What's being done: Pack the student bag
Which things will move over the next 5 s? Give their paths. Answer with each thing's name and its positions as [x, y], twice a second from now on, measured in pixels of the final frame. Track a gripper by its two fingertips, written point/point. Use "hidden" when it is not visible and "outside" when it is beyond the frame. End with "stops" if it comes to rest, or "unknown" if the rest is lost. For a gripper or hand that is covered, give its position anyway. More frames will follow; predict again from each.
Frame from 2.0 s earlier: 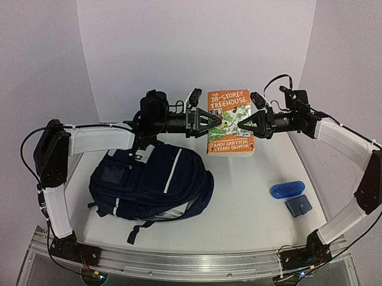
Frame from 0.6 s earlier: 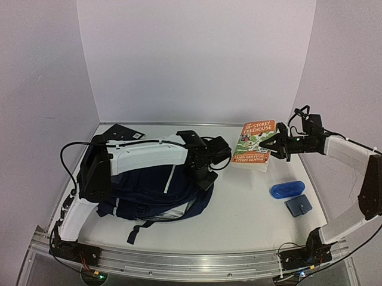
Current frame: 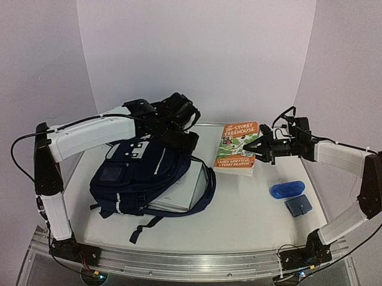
orange Treehouse paperback book: [237, 149] [205, 163] [187, 173] [183, 175] [179, 177] [178, 178] hidden hidden hidden hidden hidden
navy backpack: [147, 176] [145, 175] [145, 175] [146, 175] [146, 175] [149, 178] [154, 181] [157, 182] [180, 177] [191, 170] [184, 166]
robot's left gripper: [192, 150]/[192, 150] [188, 143]/[188, 143] [187, 144]/[188, 144] [188, 144]/[188, 144] [188, 145]/[188, 145] [173, 163]/[189, 165] [128, 186]/[149, 177] [119, 205]/[137, 193] [147, 192]/[163, 183] [152, 151]/[164, 143] [149, 147]/[164, 140]
robot's right gripper: [244, 149]/[245, 152] [199, 167]/[200, 170] [185, 166]/[193, 176] [189, 169]/[192, 171] [185, 168]/[196, 177] [216, 130]/[229, 138] [185, 154]/[197, 158] [196, 160]/[197, 161] [239, 172]/[239, 172] [218, 178]/[224, 182] [228, 161]/[237, 164]

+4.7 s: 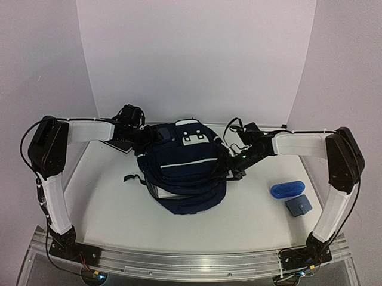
navy backpack: [183, 166] [184, 166] [175, 170] [177, 170] [178, 170] [184, 165] [192, 160] [194, 158] [193, 156] [191, 156] [190, 155]
robot's left gripper: [149, 147]/[163, 139] [149, 153]/[164, 147] [145, 162]/[162, 154] [155, 144]/[170, 137] [158, 140]/[176, 139] [136, 186]/[155, 180] [152, 169]/[167, 163] [149, 163]/[167, 161] [172, 191]/[189, 193] [194, 191]/[207, 192] [200, 196]/[212, 196]
robot's right gripper: [210, 176]/[219, 179] [230, 155]/[239, 157] [210, 171]/[218, 173] [198, 172]/[205, 172] [229, 166]/[239, 162] [224, 157]/[236, 157] [237, 161]/[243, 164] [235, 173]/[245, 180] [233, 170]/[240, 177] [231, 169]/[238, 176] [230, 170]/[237, 176]

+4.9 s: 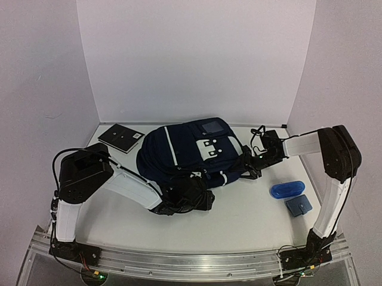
navy backpack: [190, 155] [190, 155] [190, 155] [190, 154] [189, 154] [189, 154] [193, 155] [198, 158] [204, 161] [205, 161] [207, 161]
robot's left gripper: [201, 197]/[213, 198] [204, 192]/[214, 192] [203, 193]/[203, 193] [196, 194]/[206, 193] [202, 191]/[213, 190] [201, 190]/[202, 189] [185, 197]/[186, 197] [184, 199]/[185, 199] [207, 201]/[208, 201] [221, 198]/[222, 198] [226, 199]/[227, 199]
robot's right gripper: [230, 170]/[237, 176] [229, 169]/[236, 176] [230, 171]/[235, 175] [231, 171]/[235, 175] [232, 172]/[232, 172] [231, 171]/[232, 172] [236, 169]/[237, 170] [246, 158]/[249, 160] [248, 153]/[256, 160] [232, 188]/[240, 195] [232, 186]/[235, 188]

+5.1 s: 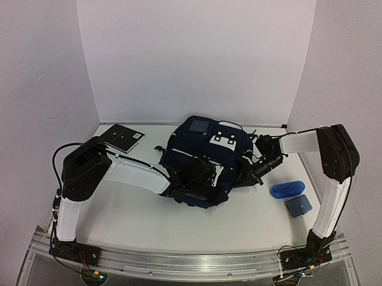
robot's left gripper: [226, 199]/[227, 200] [212, 202]/[213, 202] [214, 198]/[215, 198] [232, 196]/[232, 197] [234, 196]/[235, 196] [225, 198]/[226, 198] [213, 196]/[214, 197] [230, 194]/[231, 194] [232, 195]/[233, 195] [230, 197]/[231, 197] [222, 198]/[223, 198]
robot's right gripper: [234, 186]/[234, 186] [244, 180]/[244, 180] [245, 163]/[248, 165] [246, 170]/[254, 175] [237, 182]/[243, 185] [242, 182]/[242, 182] [252, 168]/[252, 168] [251, 163]/[261, 167] [240, 178]/[250, 183] [247, 180]/[247, 180] [249, 176]/[256, 176]

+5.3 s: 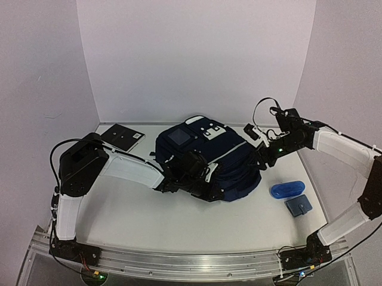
navy backpack: [208, 159] [208, 159] [208, 159] [208, 159] [208, 159] [209, 162] [211, 167] [210, 168] [208, 171] [210, 172] [209, 168]
robot's left gripper: [223, 198]/[224, 198] [223, 198]/[224, 198] [223, 198]/[223, 198] [221, 196]/[221, 196] [190, 189]/[191, 189] [179, 183]/[179, 183] [160, 166]/[172, 164] [175, 191]/[187, 189] [172, 180]/[181, 176] [160, 152]/[172, 147] [165, 185]/[177, 183]
robot's right gripper: [244, 165]/[250, 158] [233, 187]/[233, 176] [229, 190]/[229, 181] [230, 185]/[230, 185] [233, 184]/[233, 184] [230, 188]/[230, 188] [221, 186]/[227, 167] [245, 163]/[258, 160] [231, 189]/[239, 188] [228, 186]/[235, 177] [232, 196]/[240, 187]

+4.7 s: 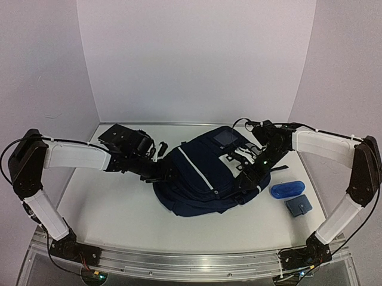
navy backpack: [212, 172] [207, 166] [202, 162] [202, 158] [203, 154] [203, 154] [203, 154] [203, 154] [200, 154] [198, 154] [201, 157]
robot's left gripper: [165, 178]/[178, 176] [158, 172]/[169, 169] [168, 160]/[180, 159] [178, 180]/[190, 179] [172, 167]/[186, 167] [186, 174]/[199, 175] [187, 176]/[191, 176] [183, 170]/[184, 170] [169, 173]/[170, 173] [177, 177]/[178, 177] [200, 181]/[201, 182]
robot's right gripper: [236, 189]/[245, 179] [221, 190]/[230, 182] [240, 155]/[252, 152] [241, 164]/[252, 165] [232, 170]/[240, 173] [231, 170]/[239, 174] [232, 172]/[239, 175] [233, 173]/[240, 175] [238, 166]/[242, 167] [241, 150]/[251, 152] [239, 171]/[250, 175]

